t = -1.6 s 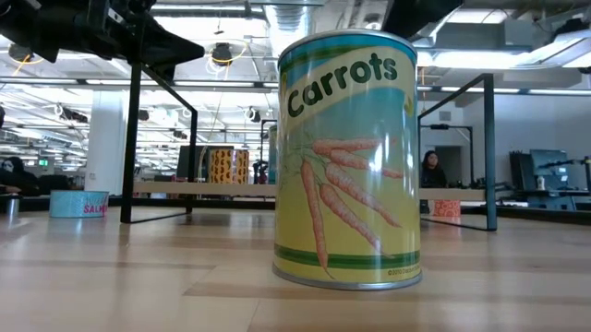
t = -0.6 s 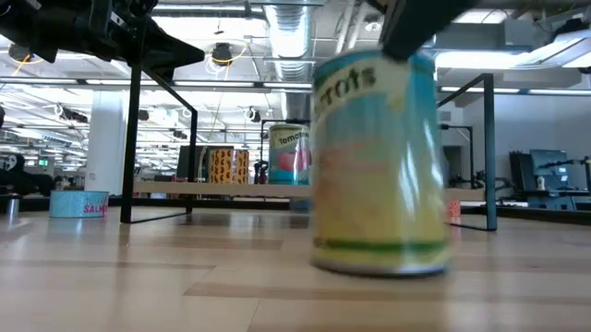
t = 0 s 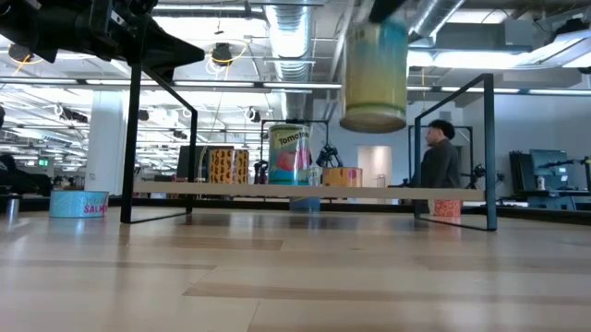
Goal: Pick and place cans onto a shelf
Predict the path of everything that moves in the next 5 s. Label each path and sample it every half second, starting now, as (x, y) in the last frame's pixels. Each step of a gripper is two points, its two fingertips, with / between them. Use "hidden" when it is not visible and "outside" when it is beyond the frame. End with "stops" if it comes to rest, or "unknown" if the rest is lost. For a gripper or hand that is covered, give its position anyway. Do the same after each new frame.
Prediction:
carrots can: (375, 75) (382, 101) (388, 127) (393, 148) (392, 149) (393, 153) (391, 157) stops
robot's right gripper: (375, 35)/(375, 35) (373, 101)/(373, 101) (380, 117)/(380, 117) (377, 118)/(378, 118) (377, 120)/(378, 120) (376, 130)/(377, 130) (373, 130)/(377, 129) (372, 113)/(376, 113) (366, 38)/(366, 38) (370, 25)/(370, 25) (398, 77)/(398, 77)

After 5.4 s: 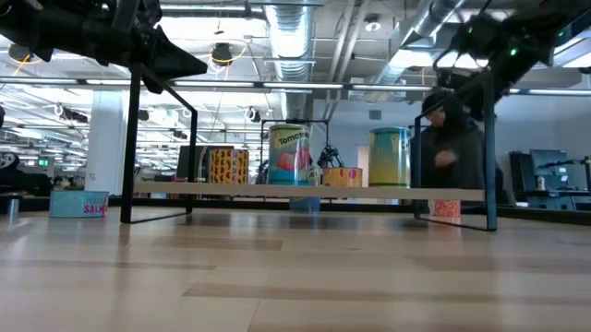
pink patterned can: (445, 200) (444, 200) (441, 200) (437, 200) (440, 193) (426, 147) (370, 62) (307, 64) (273, 111) (261, 148) (257, 158)
robot's right gripper: (433, 139)/(433, 139) (444, 180)/(451, 179) (440, 189)/(446, 187) (431, 186)/(439, 183) (431, 191)/(432, 190) (431, 129)/(431, 129) (386, 28)/(386, 29) (302, 26)/(302, 26) (261, 122)/(261, 122) (255, 135)/(256, 135) (261, 91)/(262, 92)

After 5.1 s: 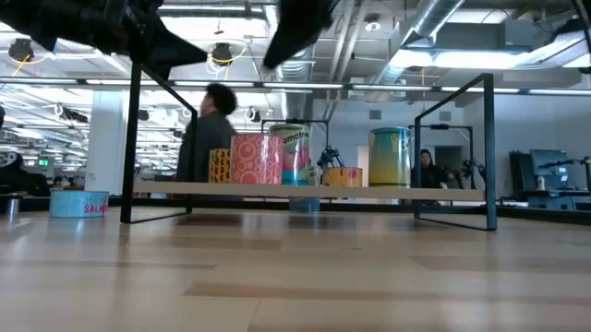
pink patterned can: (257, 159) (257, 159) (257, 159) (257, 159) (256, 159) (255, 160) (227, 160) (218, 161) stops
robot's left gripper: (207, 57)/(207, 57) (218, 38)/(218, 38) (265, 57)/(265, 57) (271, 111)/(268, 108) (266, 133)/(262, 133) (262, 148)/(259, 149) (227, 147)/(227, 147) (218, 148)/(218, 148) (219, 149)/(219, 149) (240, 120)/(239, 119) (225, 35)/(225, 35)
robot's right gripper: (269, 72)/(269, 73) (347, 7)/(347, 7) outside (432, 6)/(432, 7) outside outside outside outside outside outside outside

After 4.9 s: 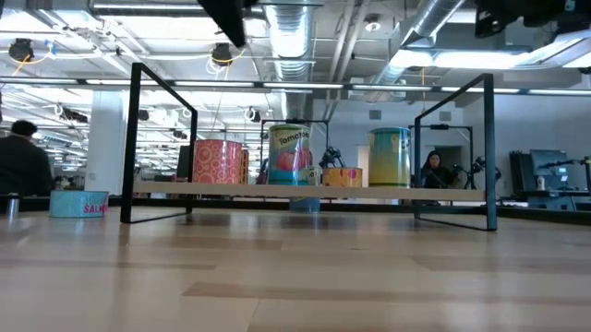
tomatoes can: hidden hidden hidden hidden hidden (90, 102) (305, 90) (299, 111) (293, 132) (290, 144) (290, 146)
robot's left gripper: (241, 46)/(240, 45) outside outside outside outside outside (291, 39)/(291, 39) (294, 90)/(294, 90) (289, 105)/(289, 105) stops

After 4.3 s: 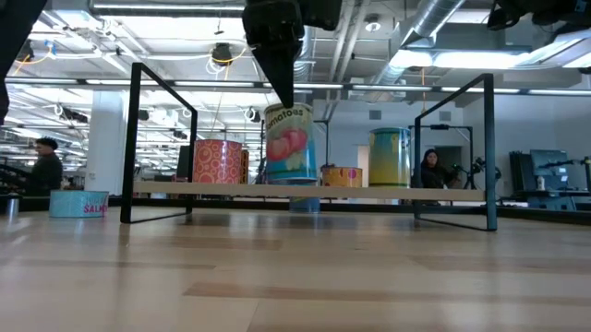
robot's left gripper: (288, 107)/(288, 107) (288, 108)/(288, 108) (292, 97)/(292, 97) (289, 60)/(289, 59) outside (244, 6)/(244, 6) (234, 58)/(234, 58) (224, 72)/(224, 72) (190, 64)/(190, 64) (201, 41)/(201, 41) (208, 40)/(208, 40)
robot's right gripper: outside outside outside outside outside outside (408, 7)/(408, 7) (365, 41)/(365, 41) (358, 43)/(358, 43) (336, 79)/(336, 79) (314, 119)/(314, 120)

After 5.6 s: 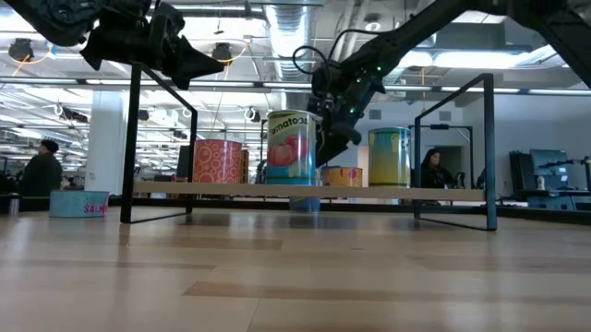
blue peas can: (305, 189) (300, 188) (314, 142) (339, 84) (377, 87) (418, 136) (412, 138) (413, 146) (412, 150) stops
robot's left gripper: (223, 68)/(223, 68) (222, 70)/(222, 70) (216, 80)/(216, 80) stops
robot's right gripper: (314, 162)/(310, 159) (312, 171)/(310, 168) (314, 140)/(314, 140) (345, 47)/(345, 47) (380, 42)/(380, 42) (404, 101)/(404, 101) (398, 106)/(398, 106) (402, 118)/(402, 118) (396, 119)/(396, 119) (393, 119)/(396, 119) (391, 79)/(391, 80)

